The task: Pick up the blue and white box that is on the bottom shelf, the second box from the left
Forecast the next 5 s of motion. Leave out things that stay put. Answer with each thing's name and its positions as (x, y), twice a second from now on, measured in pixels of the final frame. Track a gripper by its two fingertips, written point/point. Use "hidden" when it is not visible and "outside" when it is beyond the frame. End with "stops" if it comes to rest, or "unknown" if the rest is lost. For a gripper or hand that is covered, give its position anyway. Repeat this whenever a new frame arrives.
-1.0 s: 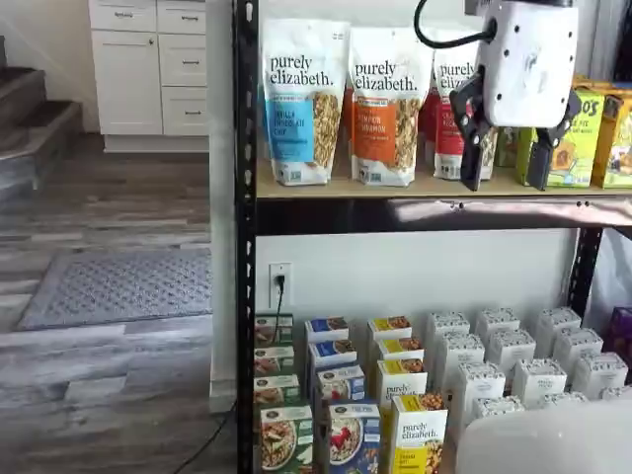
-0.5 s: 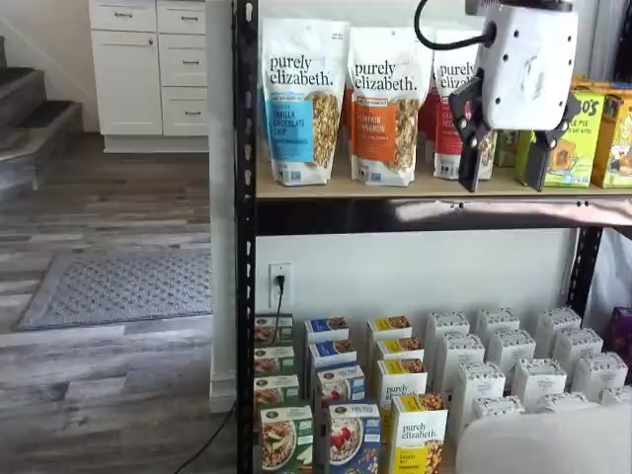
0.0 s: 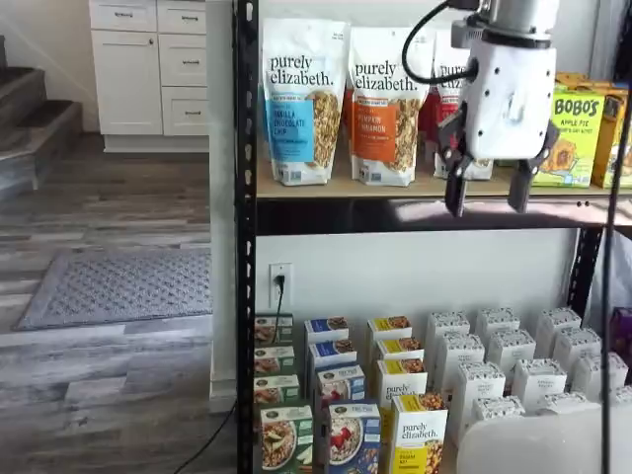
white robot gripper with black fingers: (456, 215)/(519, 211) (433, 258)/(493, 255) (419, 301)/(476, 296) (404, 337)/(458, 332) (387, 366)/(438, 363) (370, 389)/(419, 385) (357, 403)/(405, 400) (352, 409)/(397, 406) (350, 410)/(394, 407) (348, 412)/(390, 408) (344, 414)/(386, 411)

